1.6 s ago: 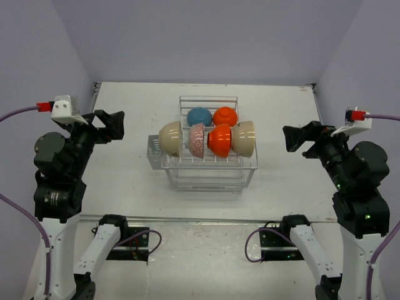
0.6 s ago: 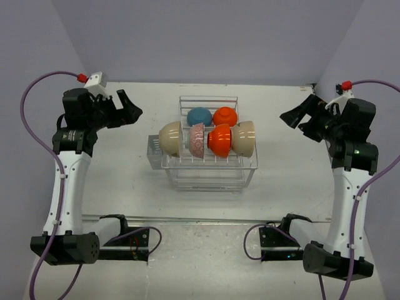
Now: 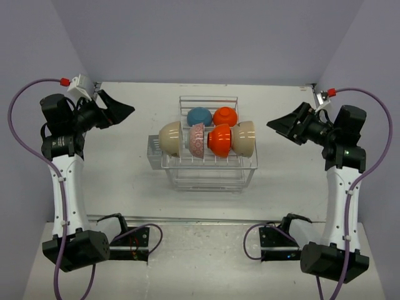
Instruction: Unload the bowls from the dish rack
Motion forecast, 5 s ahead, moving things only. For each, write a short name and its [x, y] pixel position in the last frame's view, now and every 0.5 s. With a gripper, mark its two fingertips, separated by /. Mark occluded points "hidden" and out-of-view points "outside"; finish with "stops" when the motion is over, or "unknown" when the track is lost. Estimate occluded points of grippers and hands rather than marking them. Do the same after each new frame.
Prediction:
beige bowl: [244, 139] [244, 139] [244, 139] [244, 139] [244, 139] [244, 139] [243, 138] [242, 138] [242, 138] [246, 138] [260, 129]
robot's right gripper: [269, 123]/[277, 129] [263, 124]/[268, 128] [251, 128]/[255, 130] [244, 128]/[248, 130] [242, 127]/[244, 129] [242, 128]/[243, 131] [242, 132]/[242, 132] [241, 132]/[241, 132] [241, 130]/[241, 131] [247, 129]/[246, 130] [259, 116]/[258, 117]

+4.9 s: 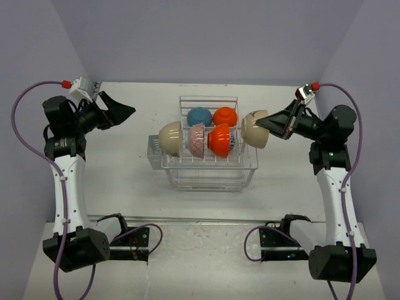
beige bowl: [255, 129] [279, 128] [302, 127] [309, 131] [310, 136] [309, 136] [309, 136] hidden hidden [309, 136] [309, 136]
robot's left gripper: [120, 113]/[134, 109] [108, 100]/[122, 91] [117, 108]/[134, 99] [113, 102]/[132, 94] [118, 109]/[135, 100] [119, 105]/[136, 97] [118, 104]/[135, 96] stops
robot's right gripper: [256, 122]/[256, 122] [274, 82]/[274, 83] [296, 114]/[297, 115] [301, 127]/[302, 128] [300, 131]/[301, 132] [299, 127]/[306, 131] [270, 81]/[281, 89] [233, 127]/[239, 133] [225, 134]/[229, 139] [218, 131]/[220, 134] [218, 133]/[218, 135]

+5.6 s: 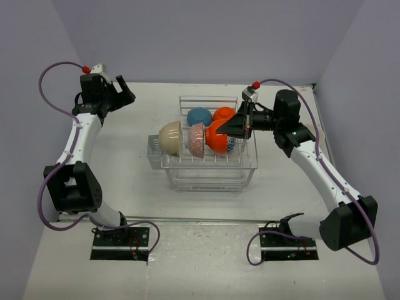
orange bowl: [217, 136] [226, 120] [276, 98] [310, 115] [311, 123] [310, 130] [310, 133] [311, 133] [311, 133] [311, 133] hidden
robot's left gripper: [115, 104]/[134, 96] [116, 104]/[134, 96] [119, 101]/[137, 92] [125, 108]/[141, 99] [126, 106]/[142, 97] [126, 103]/[141, 95] [125, 100]/[140, 91] [125, 100]/[140, 92] [121, 100]/[138, 91] [120, 105]/[137, 97] [119, 104]/[137, 96]
robot's right gripper: [217, 131]/[217, 131] [228, 114]/[228, 115] [272, 75]/[272, 75] [300, 109]/[301, 110] [304, 120]/[304, 120] [300, 125]/[301, 126] [299, 128]/[300, 129] [295, 130]/[302, 133] [274, 88]/[289, 95] [223, 113]/[230, 119] [206, 127]/[211, 132]

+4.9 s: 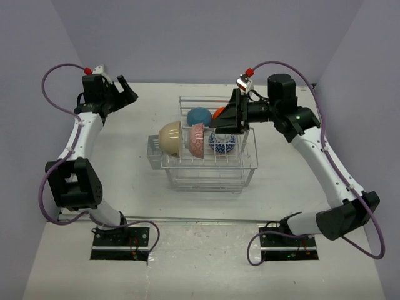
pink patterned bowl: [196, 140] [196, 140] [196, 140] [196, 140] [196, 140] [193, 134] [226, 92] [287, 92] [316, 119] [321, 124] [316, 127]
robot's left gripper: [119, 104]/[137, 96] [119, 105]/[137, 96] [119, 104]/[137, 96] [119, 102]/[136, 94] [118, 100]/[136, 92] [118, 100]/[136, 92] [119, 100]/[137, 93] [126, 109]/[142, 100] [130, 111]/[145, 102] [130, 109]/[145, 101] [130, 107]/[145, 99]
robot's right gripper: [210, 125]/[215, 130] [198, 129]/[203, 135] [194, 132]/[198, 136] [192, 133]/[195, 136] [194, 137]/[194, 137] [192, 131]/[193, 132] [215, 99]/[215, 99] [278, 91]/[279, 91] [304, 116]/[305, 116] [312, 123]/[312, 123] [305, 122]/[305, 122]

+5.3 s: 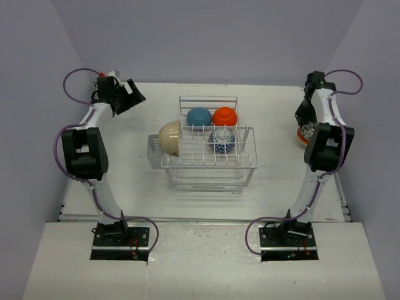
beige bowl: [170, 138] [170, 138] [170, 138] [170, 138] [170, 138] [170, 138] [170, 138] [170, 138] [169, 138] [204, 116] [260, 85]
robot's left gripper: [130, 107]/[145, 99] [129, 106]/[144, 98] [127, 106]/[143, 97] [123, 106]/[140, 98] stops
robot's right gripper: [301, 126]/[301, 126] [298, 128]/[301, 130] [300, 111]/[309, 116] [227, 92]/[239, 97] [191, 119]/[200, 123] [175, 124]/[184, 129] [165, 128]/[172, 133] [165, 139]/[168, 142] [165, 137]/[166, 137] [162, 117]/[162, 118] [249, 77]/[250, 78]

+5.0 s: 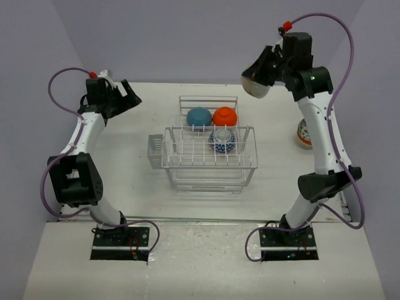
beige bowl: [256, 83] [309, 106] [313, 121] [313, 125] stops
robot's left gripper: [123, 109]/[140, 100] [128, 112]/[144, 103] [131, 113]/[146, 105] [131, 109]/[146, 100] [137, 109]/[150, 100] [139, 106]/[152, 97] [151, 99]/[164, 93] [167, 90]/[179, 86] [194, 102]/[203, 101] [195, 105]/[206, 103] [197, 107]/[207, 106]
robot's right gripper: [244, 74]/[244, 74] [300, 100]/[301, 101] [302, 113]/[303, 114] [301, 121]/[302, 121] [302, 122]/[303, 122] [300, 121]/[304, 123] [299, 115]/[306, 119] [245, 91]/[252, 94] [233, 102]/[237, 104] [228, 108]/[232, 109] [226, 111]/[229, 112]

